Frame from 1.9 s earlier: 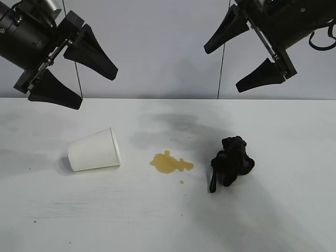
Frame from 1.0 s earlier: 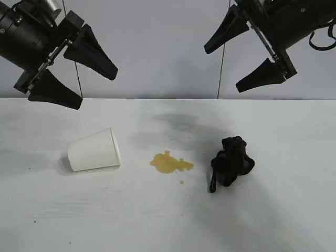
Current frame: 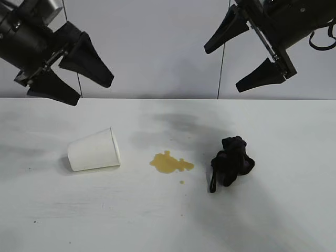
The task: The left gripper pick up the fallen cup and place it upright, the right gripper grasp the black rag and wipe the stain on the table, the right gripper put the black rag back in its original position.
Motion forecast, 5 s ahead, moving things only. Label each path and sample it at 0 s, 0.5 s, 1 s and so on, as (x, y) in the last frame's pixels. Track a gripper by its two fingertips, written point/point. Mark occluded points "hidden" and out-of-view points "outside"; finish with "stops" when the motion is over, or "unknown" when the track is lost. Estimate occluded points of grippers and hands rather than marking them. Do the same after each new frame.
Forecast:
white paper cup: (94, 151) (94, 151) (94, 151) (94, 151) (94, 151) (94, 151) (94, 151) (94, 151) (95, 150) (102, 147) (102, 119)
robot's left gripper: (90, 103)/(112, 90) (99, 105)/(106, 119) (99, 114)/(106, 134) (102, 130)/(109, 148) (106, 138)/(111, 158) (108, 146)/(113, 166) (110, 147)/(115, 166) (107, 150)/(111, 170) (104, 153)/(107, 169) (108, 153)/(111, 164) (112, 127)/(118, 130)

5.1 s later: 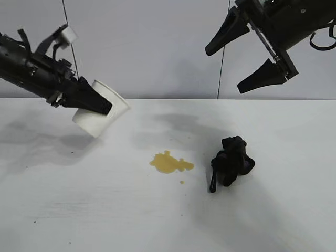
white paper cup: (101, 108) (106, 91) (105, 121) (108, 138) (111, 127) (112, 127) (112, 128) (112, 128) (105, 143) stops
robot's left gripper: (110, 111)/(115, 112) (116, 79)/(120, 82) (111, 119)/(114, 126) (115, 136)/(118, 144) (118, 124)/(121, 131) (118, 124)/(121, 131) (118, 125)/(121, 133) (118, 125)/(121, 133) (116, 131)/(120, 144) (115, 106)/(120, 114) (90, 47)/(101, 48)

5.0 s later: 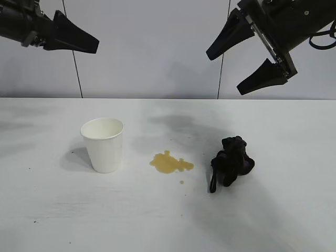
robot's left gripper: (90, 47)/(101, 48) (73, 54)/(86, 55) (81, 56)/(91, 58) (104, 61)/(107, 77) (103, 61)/(107, 75) (91, 71)/(112, 59) (92, 68)/(114, 49) (90, 71)/(112, 50) (91, 79)/(112, 57) (94, 80)/(115, 57) (95, 81)/(116, 58)
robot's right gripper: (215, 68)/(234, 89) (209, 56)/(226, 79) (208, 56)/(224, 79) (208, 56)/(224, 79) (208, 55)/(224, 79) (208, 55)/(224, 79) (208, 55)/(224, 79) (208, 55)/(224, 80) (192, 60)/(210, 84) (205, 63)/(230, 72) (199, 94)/(222, 91)

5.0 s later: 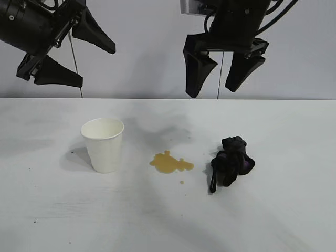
black rag: (232, 162) (232, 162) (232, 162) (232, 163) (232, 163) (232, 163) (231, 163) (229, 165) (219, 167) (184, 166) (162, 165)
robot's right gripper: (199, 96)/(223, 93) (219, 119)/(244, 112) (229, 141)/(255, 133) (237, 155)/(264, 149) (229, 154)/(251, 152) (233, 154)/(247, 152) (229, 151)/(245, 150) (228, 157)/(243, 156) (219, 159)/(222, 159) (184, 140)/(186, 141) (153, 146)/(155, 146)

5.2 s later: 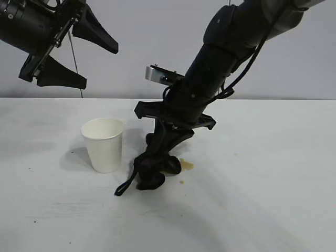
black rag: (154, 165) (167, 164) (193, 159) (186, 168) (179, 171) (205, 168) (229, 162) (232, 159) stops
robot's right gripper: (154, 152)/(157, 153) (156, 160)/(159, 160) (192, 153)/(194, 152) (186, 156)/(188, 156) (162, 165)/(165, 164) (204, 164)/(207, 163) (232, 146)/(234, 146) (223, 146)/(239, 144) (221, 78)/(248, 87) (186, 47)/(209, 71) (177, 49)/(200, 74)

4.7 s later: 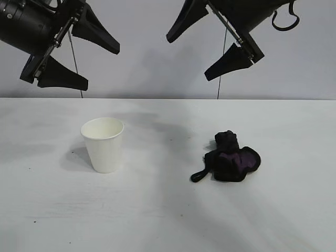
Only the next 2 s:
robot's right gripper: (177, 50)/(201, 74) (178, 50)/(201, 73) (199, 45)/(220, 70) stops

